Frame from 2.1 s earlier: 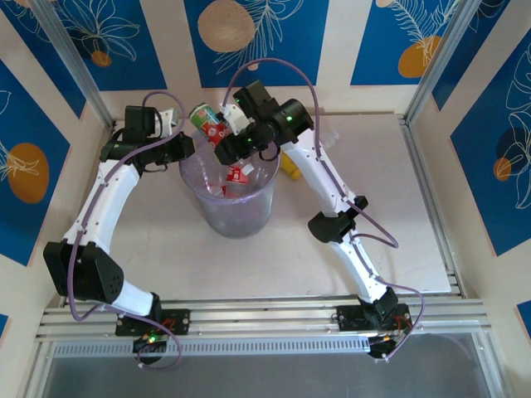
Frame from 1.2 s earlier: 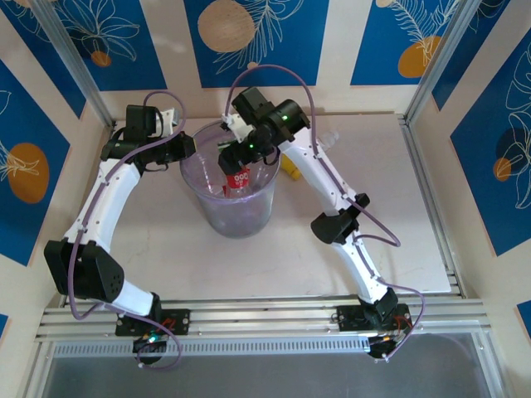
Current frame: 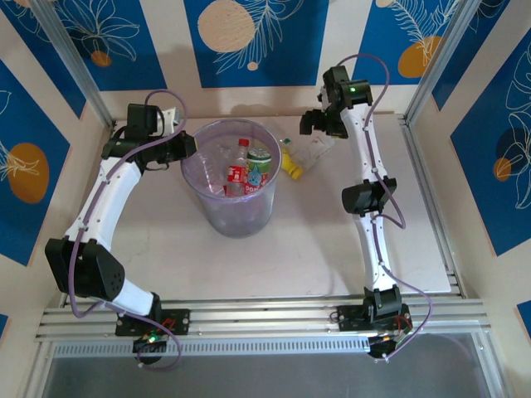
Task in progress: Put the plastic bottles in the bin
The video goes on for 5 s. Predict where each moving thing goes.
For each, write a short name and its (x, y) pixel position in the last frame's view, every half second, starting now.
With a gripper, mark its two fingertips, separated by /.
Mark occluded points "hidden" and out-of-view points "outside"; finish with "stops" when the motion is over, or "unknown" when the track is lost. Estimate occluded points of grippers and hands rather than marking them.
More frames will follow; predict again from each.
frosted bottle with white cap: (314, 152) (314, 152) (314, 152) (314, 149) (320, 141) (325, 132) (301, 121) (251, 114) (240, 136) (237, 155) (235, 170)
robot's right gripper: (306, 134)/(332, 136) (308, 143)/(333, 148) (309, 150)/(333, 157) (306, 152)/(328, 160) (311, 158)/(327, 163) (316, 142)/(331, 146) (296, 123)/(313, 124) (244, 137)/(261, 131) (222, 161)/(243, 153) (239, 159)/(266, 148) (314, 167)/(343, 162)

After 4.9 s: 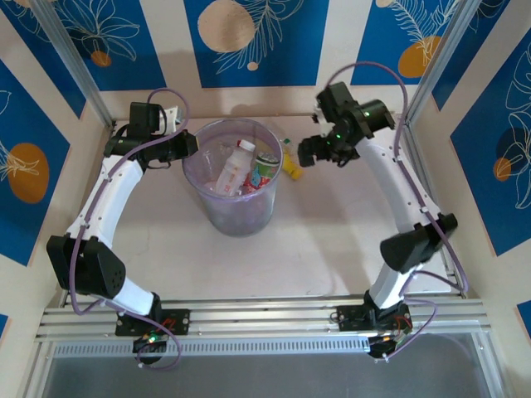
yellow bottle: (277, 155) (277, 155) (277, 155) (277, 155) (278, 156) (278, 158) (278, 158) (273, 148) (261, 125) (250, 101) (218, 130)
robot's right gripper: (307, 161)/(337, 155) (296, 172)/(318, 167) (284, 173)/(304, 168) (280, 170)/(297, 167) (283, 173)/(295, 171) (290, 162)/(302, 159) (279, 176)/(294, 173) (281, 178)/(290, 177) (288, 161)/(297, 159) (276, 133)/(287, 129) (228, 163)/(236, 158)

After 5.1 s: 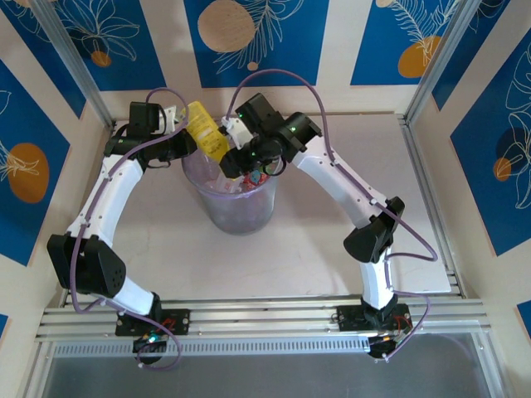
translucent purple bin: (234, 172) (234, 172) (234, 172) (234, 172) (234, 172) (228, 171) (211, 170) stops
bottle with green and red label: (261, 171) (261, 171) (261, 171) (261, 171) (260, 171) (254, 169) (236, 167) stops
frosted bottle with white cap: (234, 167) (236, 167) (238, 167) (238, 167) (239, 167) (233, 166) (215, 164) stops
yellow bottle: (211, 138) (212, 156) (212, 155) (214, 153) (216, 151) (209, 151) (189, 152) stops
cola bottle with red cap: hidden (236, 168) hidden hidden hidden (232, 167) (213, 166) stops
robot's left gripper: (194, 146)/(196, 145) (193, 146)/(196, 145) (194, 145)/(196, 145) (194, 145)/(197, 145) (194, 145)/(197, 145) (185, 147)/(187, 146) (165, 152)/(168, 151) stops
robot's right gripper: (227, 170)/(236, 164) (235, 176)/(252, 168) (227, 145)/(241, 139) (205, 144)/(218, 138) (221, 139)/(239, 132) (279, 104)/(300, 101) (291, 129)/(312, 126) (284, 145)/(303, 142) (288, 147)/(306, 144) (287, 150)/(301, 149) (290, 147)/(299, 146)

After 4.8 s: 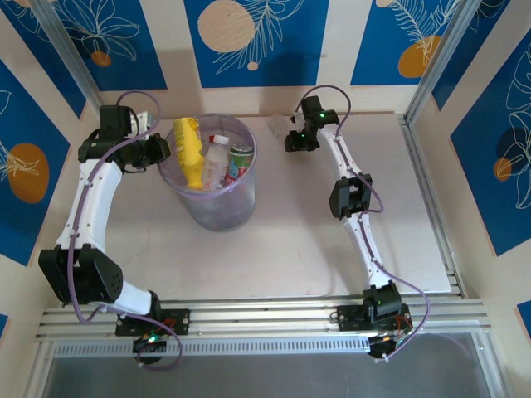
translucent purple bin: (210, 170) (210, 170) (213, 171) (232, 169) (233, 169) (234, 169) (235, 168) (236, 168) (239, 168) (243, 168) (249, 169)
bottle with green and red label: (236, 166) (236, 166) (240, 167) (260, 168) (260, 168) (261, 168) (261, 168) (262, 168) (265, 168) (269, 168) (275, 168)
frosted bottle with white cap: (215, 164) (215, 164) (218, 164) (238, 163) (239, 163) (239, 163) (240, 163) (241, 163) (244, 163) (249, 163) (254, 163)
yellow bottle: (189, 152) (189, 152) (193, 152) (216, 149) (216, 149) (217, 149) (218, 148) (219, 147) (222, 147) (227, 147) (234, 147)
clear bottle with green neck band: (285, 133) (287, 123) (281, 88) (260, 105) (256, 131) (253, 156) (251, 170) (251, 169) (254, 169) (259, 169) (265, 169)
cola bottle with red cap: (213, 166) (213, 166) (217, 166) (236, 165) (237, 165) (238, 164) (238, 164) (240, 164) (243, 164) (247, 164) (252, 165)
robot's left gripper: (165, 152)/(167, 151) (165, 152)/(167, 151) (170, 152)/(172, 151) (192, 146)/(194, 145) (194, 145)/(196, 144) (194, 145)/(196, 144) (194, 145)/(196, 144) (195, 144)/(198, 143) (200, 142)/(203, 141) (198, 146)/(210, 143) (190, 143)/(217, 140)
robot's right gripper: (289, 149)/(299, 149) (292, 142)/(301, 141) (293, 113)/(303, 111) (282, 133)/(292, 128) (272, 159)/(281, 152) (267, 168)/(283, 155) (303, 163)/(324, 151) (335, 194)/(360, 189) (342, 193)/(366, 195) (340, 188)/(366, 191) (340, 180)/(366, 182)

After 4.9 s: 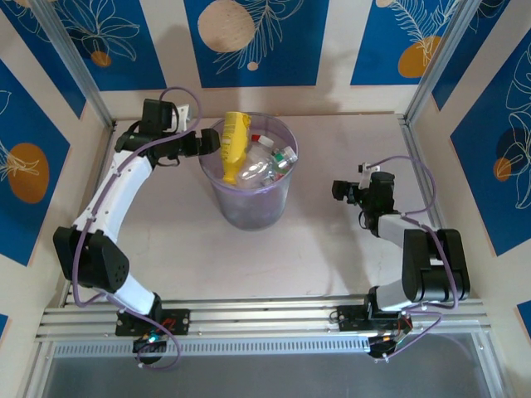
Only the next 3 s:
robot's left gripper: (190, 147)/(217, 143) (165, 135)/(196, 133) (120, 176)/(154, 169) (119, 199)/(150, 188) (130, 200)/(158, 190) (140, 194)/(168, 188) (152, 192)/(181, 191)

